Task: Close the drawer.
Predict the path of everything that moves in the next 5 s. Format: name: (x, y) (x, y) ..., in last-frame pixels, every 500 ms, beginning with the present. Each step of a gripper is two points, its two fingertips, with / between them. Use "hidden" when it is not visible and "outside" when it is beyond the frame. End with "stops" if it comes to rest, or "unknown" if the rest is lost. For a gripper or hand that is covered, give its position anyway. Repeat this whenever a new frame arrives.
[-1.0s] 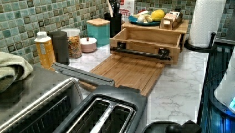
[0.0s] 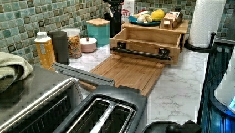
wooden drawer with black handle: (146, 45) (146, 45) (146, 45) (146, 45) (146, 45) (146, 45) (146, 44) (149, 41) (152, 36) stops
black robot gripper: (116, 22)/(117, 21) (116, 32)/(117, 30) (115, 41)/(116, 40) (125, 59)/(126, 57) (143, 71)/(144, 70) (140, 68)/(141, 66) (141, 63)/(142, 62) (142, 60)/(143, 59) (147, 47)/(148, 46) (148, 44)/(149, 42) (148, 43)/(149, 42)

